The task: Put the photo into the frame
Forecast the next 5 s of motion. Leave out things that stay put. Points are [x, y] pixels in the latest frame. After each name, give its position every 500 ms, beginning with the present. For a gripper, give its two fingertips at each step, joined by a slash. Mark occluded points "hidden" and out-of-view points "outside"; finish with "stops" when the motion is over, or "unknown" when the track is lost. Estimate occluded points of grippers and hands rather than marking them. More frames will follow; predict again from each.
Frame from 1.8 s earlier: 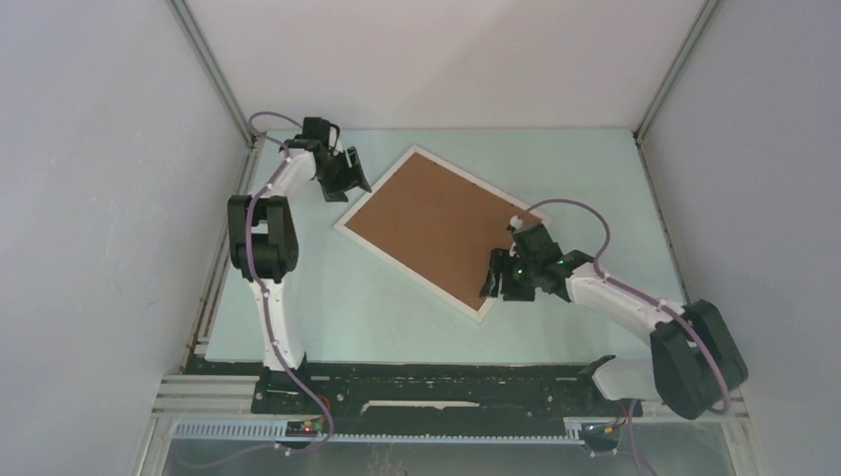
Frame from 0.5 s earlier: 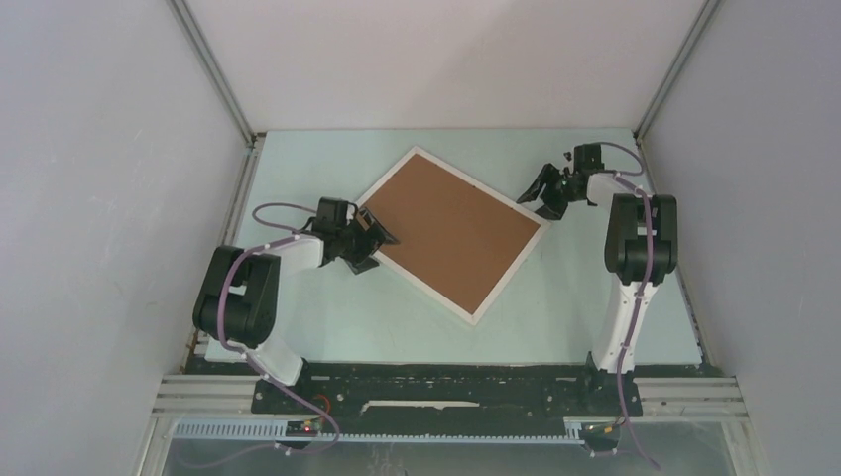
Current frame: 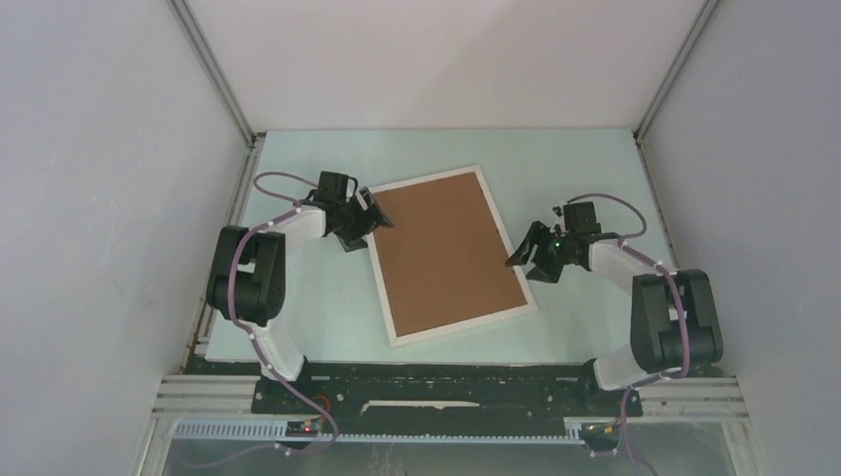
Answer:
white picture frame with brown backing: [443, 250] [439, 251] [439, 251] [439, 251] [428, 255] [418, 259] stops
robot's left gripper: [369, 243]/[391, 225] [344, 208]/[364, 192] [344, 215]/[361, 202] [353, 211]/[360, 205] [358, 206]/[363, 201] [358, 198]/[368, 187] [351, 193]/[361, 182] [347, 190]/[353, 183] stops
robot's right gripper: [507, 263]/[525, 275] [500, 217]/[517, 227] [488, 207]/[497, 211] [490, 212]/[497, 214] [487, 220]/[492, 222] [481, 236]/[486, 238] stops

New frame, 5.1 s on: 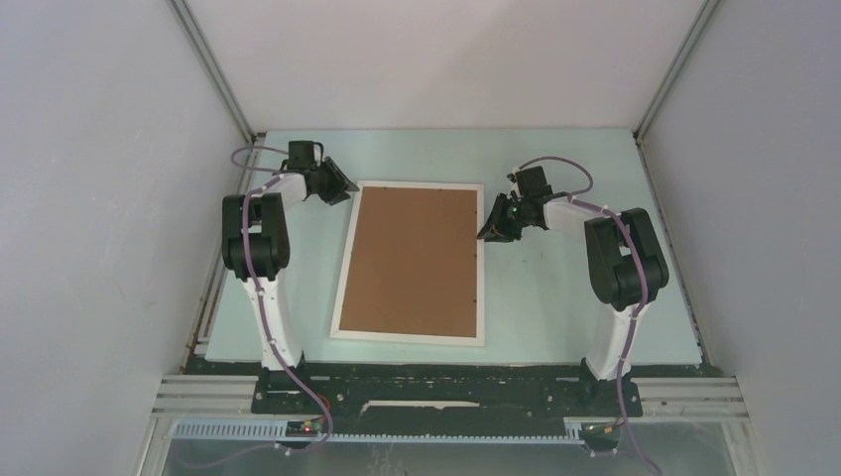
robot's left gripper: [350, 195]/[357, 189] [355, 194]/[362, 188] [355, 192]/[362, 186] [350, 195]/[356, 189] [353, 194]/[359, 189] [353, 193]/[360, 189] [354, 192]/[360, 190] [354, 194]/[361, 191] [356, 201]/[364, 199] [356, 203]/[372, 200] [353, 195]/[363, 190]

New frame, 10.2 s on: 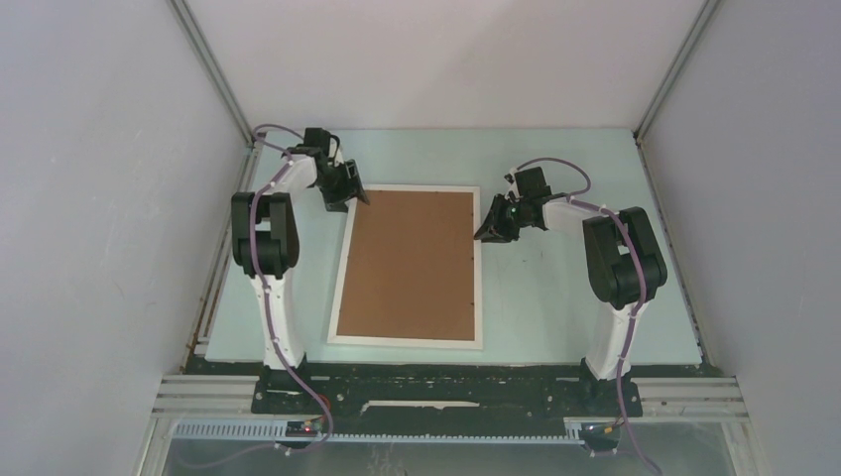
white picture frame with brown backing: [410, 263] [414, 264] [425, 266] [436, 267] stops
robot's left gripper: [350, 210]/[368, 202] [349, 220]/[363, 213] [365, 218]/[376, 212] [377, 206]/[392, 199] [368, 199]/[378, 192] [372, 197]/[382, 191] stops
robot's right gripper: [475, 237]/[480, 239] [469, 237]/[482, 244] [488, 246]/[493, 248] [505, 248]/[509, 250] stops

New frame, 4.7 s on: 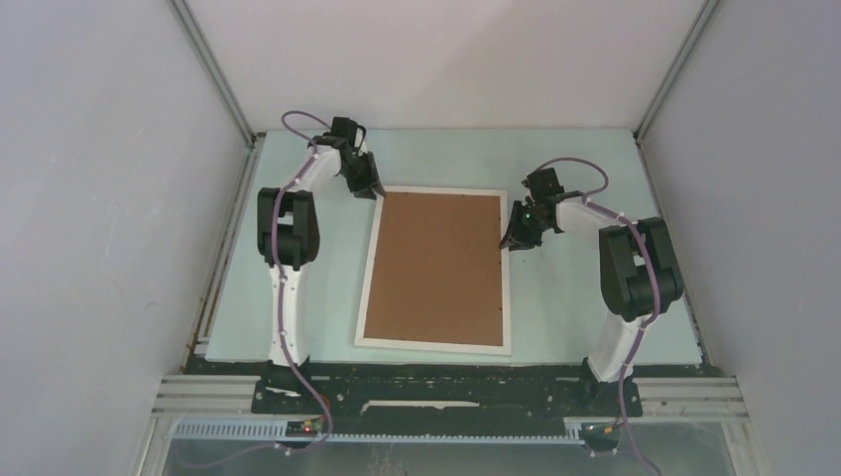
robot's left gripper: [376, 198]/[384, 195] [377, 198]/[384, 195] [377, 197]/[385, 195] [374, 198]/[385, 196] [374, 197]/[393, 194] [360, 165]/[380, 157] [364, 198]/[376, 194] [369, 193]/[379, 191] [368, 199]/[377, 197] stops

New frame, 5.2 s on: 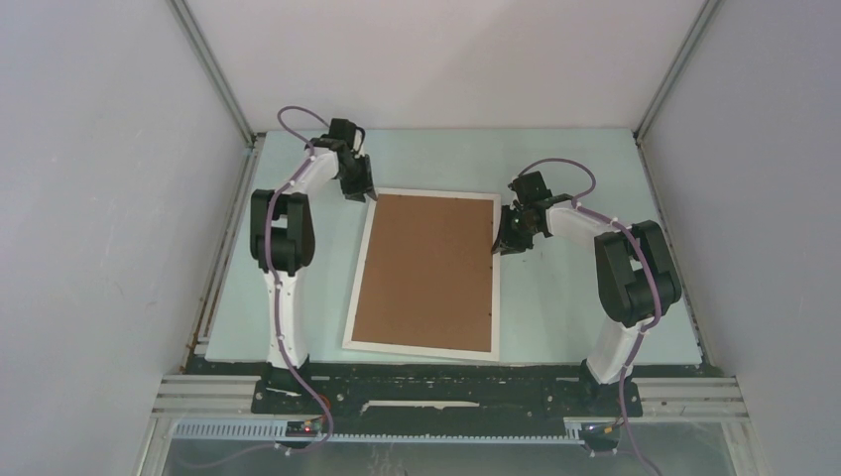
robot's left gripper: [367, 200]/[375, 198] [366, 200]/[378, 197] [362, 197]/[373, 194] [365, 198]/[374, 196] [366, 199]/[375, 197] [367, 198]/[376, 197] [366, 198]/[377, 197] [362, 197]/[377, 197] [359, 195]/[380, 196] [360, 191]/[381, 196] [384, 198]/[404, 207]

